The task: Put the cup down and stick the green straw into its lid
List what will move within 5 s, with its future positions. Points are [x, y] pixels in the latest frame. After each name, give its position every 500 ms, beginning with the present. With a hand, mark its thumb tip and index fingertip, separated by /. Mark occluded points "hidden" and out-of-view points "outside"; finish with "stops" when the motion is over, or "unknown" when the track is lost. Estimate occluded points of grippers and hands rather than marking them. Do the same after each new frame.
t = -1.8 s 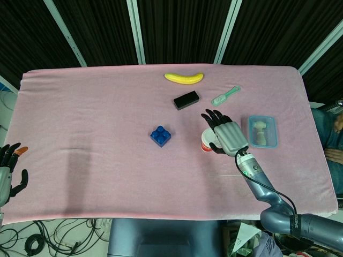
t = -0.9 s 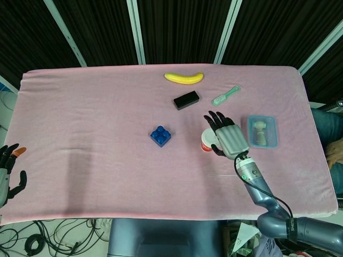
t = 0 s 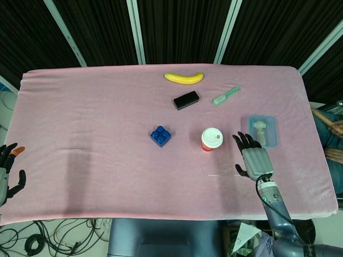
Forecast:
translucent straw: [230, 176] [230, 176] [230, 176] [230, 176] [230, 176] [230, 176] [230, 177] [231, 172] [241, 152] [247, 108] [244, 94]
right robot hand: [236, 165]/[233, 135] [229, 177]/[226, 161] [226, 179]/[225, 170] [224, 179]/[223, 172] [222, 179]/[222, 174] [219, 178]/[220, 174] [220, 178]/[220, 174] [221, 173]/[222, 169] [232, 150]/[233, 146] [245, 104]/[248, 99] [246, 90]/[246, 86]

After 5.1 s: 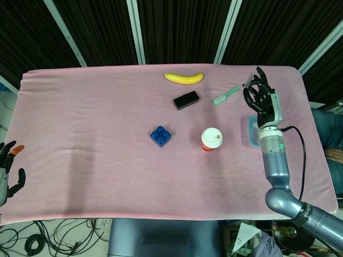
translucent straw: [243, 93] [234, 109] [227, 115] [224, 118] [225, 119] [226, 120] [226, 120] [225, 121] [223, 124] [223, 127] [220, 132]
right robot hand: [245, 89]/[244, 85] [237, 104]/[235, 100] [229, 110]/[227, 106] [226, 113]/[224, 108] [227, 114]/[225, 110] [228, 114]/[226, 110] [228, 115]/[226, 111] [228, 115]/[226, 111] [226, 118]/[223, 113] [226, 122]/[222, 115] [223, 127]/[220, 119]

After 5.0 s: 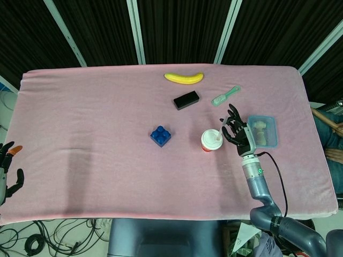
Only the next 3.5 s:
translucent straw: [220, 132] [219, 135] [218, 138] stops
right robot hand: [223, 127]/[220, 119] [222, 131]/[221, 124] [222, 134]/[221, 128] [221, 138]/[223, 133] [227, 139]/[229, 130] [249, 151]/[258, 134] [274, 173]/[279, 143] [277, 185]/[280, 156]

